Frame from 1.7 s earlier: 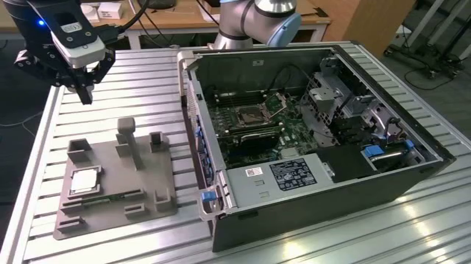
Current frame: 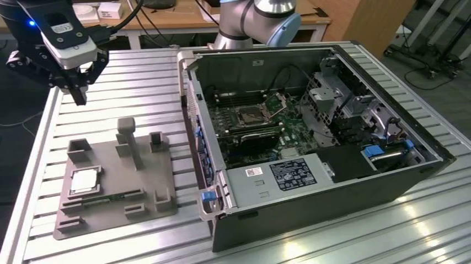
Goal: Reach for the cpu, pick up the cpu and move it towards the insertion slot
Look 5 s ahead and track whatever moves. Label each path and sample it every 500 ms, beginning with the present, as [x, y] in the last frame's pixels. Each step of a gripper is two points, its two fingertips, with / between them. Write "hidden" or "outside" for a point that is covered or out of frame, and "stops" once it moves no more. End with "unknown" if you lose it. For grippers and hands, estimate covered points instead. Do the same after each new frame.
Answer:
gripper: [107, 132]/[107, 132] [106, 133]/[106, 133] [103, 133]/[103, 133] [98, 134]/[98, 134] [93, 134]/[93, 134] [88, 135]/[88, 135] [87, 135]/[87, 135] [87, 137]/[87, 137] [87, 140]/[87, 140] [87, 143]/[87, 143] [87, 146]/[87, 146]

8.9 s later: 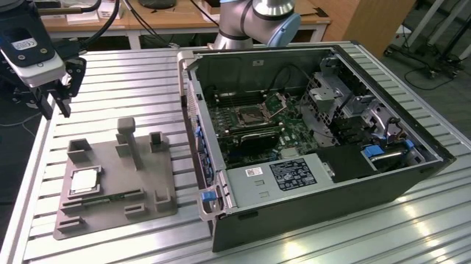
gripper: [94, 145]/[79, 147] [94, 145]/[80, 147] [94, 146]/[80, 148] [95, 146]/[80, 148] [95, 147]/[81, 149] [95, 148]/[81, 150] [96, 148]/[81, 150] [96, 150]/[82, 152] [97, 154]/[83, 156] [97, 160]/[83, 162] [98, 161]/[83, 164]

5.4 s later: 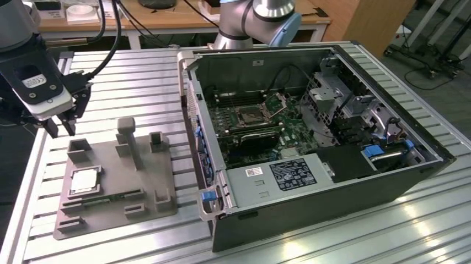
gripper: [98, 161]/[84, 163] [98, 161]/[83, 164] [102, 160]/[79, 164] [104, 161]/[77, 166] [106, 164]/[75, 169] [108, 166]/[74, 172] [109, 169]/[75, 175] [110, 172]/[77, 178] stops

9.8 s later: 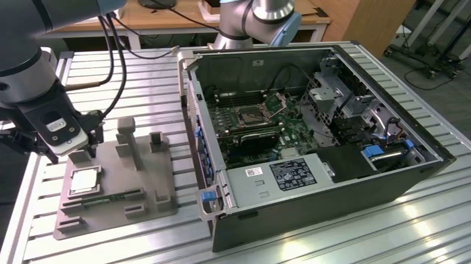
gripper: [114, 180]/[82, 186] [114, 181]/[82, 187] [114, 182]/[83, 188] [114, 182]/[83, 188] [114, 182]/[83, 188] [115, 184]/[83, 190] [116, 187]/[85, 193] [117, 189]/[86, 195] [117, 191]/[87, 196] stops

